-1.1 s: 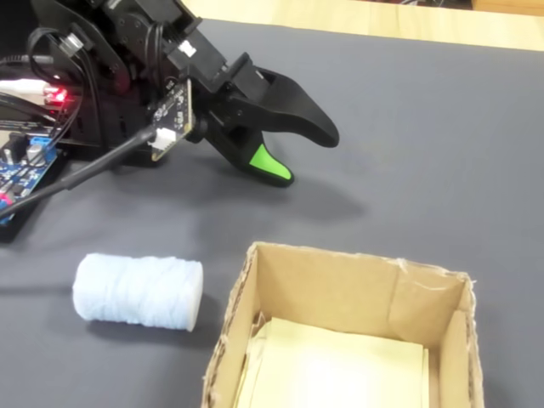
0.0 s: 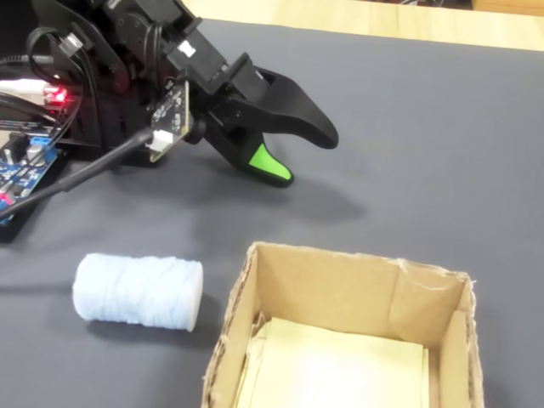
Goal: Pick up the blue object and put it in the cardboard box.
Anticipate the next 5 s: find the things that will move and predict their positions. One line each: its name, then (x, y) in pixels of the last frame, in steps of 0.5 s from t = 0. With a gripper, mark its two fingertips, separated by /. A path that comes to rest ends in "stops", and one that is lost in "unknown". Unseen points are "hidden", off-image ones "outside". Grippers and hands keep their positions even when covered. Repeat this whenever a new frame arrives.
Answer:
light blue thread spool: (138, 292) (138, 292) (138, 292) (138, 292) (138, 292) (138, 292) (138, 292) (135, 294) (123, 305) (118, 298) (133, 273)
black robot gripper: (332, 144)/(290, 180) (332, 145)/(290, 180) (332, 145)/(290, 180) (332, 145)/(290, 180) (331, 134)/(303, 180) (292, 151)/(278, 191) (195, 233)/(188, 221) (154, 294)/(152, 263) (131, 336)/(133, 288) (131, 322)/(132, 288) (153, 281)/(151, 270)

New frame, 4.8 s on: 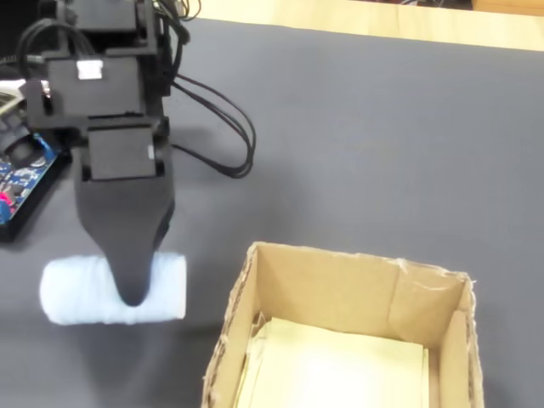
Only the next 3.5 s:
light blue thread spool: (114, 288) (162, 249) (242, 214) (327, 231) (349, 319) (371, 406) stops
black robot gripper: (133, 302)/(133, 282) (185, 251)/(178, 251) (271, 202)/(249, 223) (358, 162)/(321, 198) (373, 125)/(333, 174) (387, 89)/(344, 149) (345, 128)/(303, 173) (336, 139)/(291, 178)

